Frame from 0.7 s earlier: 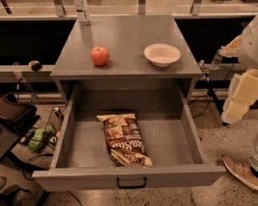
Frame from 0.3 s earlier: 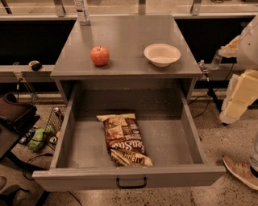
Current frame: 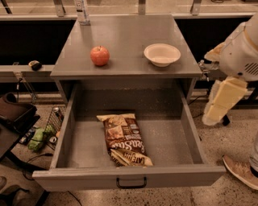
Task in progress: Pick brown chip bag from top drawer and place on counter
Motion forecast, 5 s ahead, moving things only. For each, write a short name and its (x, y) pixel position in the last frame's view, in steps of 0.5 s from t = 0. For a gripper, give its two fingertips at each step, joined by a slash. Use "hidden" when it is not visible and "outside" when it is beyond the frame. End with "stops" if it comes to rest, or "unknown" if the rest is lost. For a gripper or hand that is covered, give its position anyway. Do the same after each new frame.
brown chip bag: (125, 140) (125, 140) (125, 140) (125, 140) (125, 140) (125, 140) (125, 141) (126, 140) (129, 139) (134, 133) (142, 108)
robot gripper: (208, 122)/(206, 57) (176, 123)/(177, 67) (158, 126)/(164, 76) (148, 134)/(157, 88) (136, 148)/(146, 106) (124, 158)/(135, 122) (121, 161)/(129, 138) (122, 159)/(126, 149) (125, 156)/(128, 148) (130, 148)/(133, 140) (138, 122)/(141, 115)

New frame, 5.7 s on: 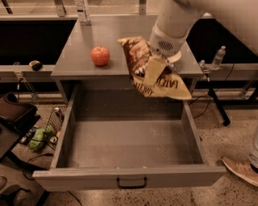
brown chip bag: (152, 69) (153, 50) (154, 32) (152, 16) (142, 9) (132, 5) (120, 7) (115, 18) (115, 27) stops
robot gripper: (149, 83)/(151, 76) (148, 64)/(150, 57) (147, 45)/(149, 38) (143, 29)/(145, 22) (134, 18)/(137, 12) (124, 11)/(127, 5) (112, 10)/(117, 5) (107, 21)/(112, 16) (108, 31)/(113, 26) (108, 31)/(116, 24) (108, 32)/(124, 19)

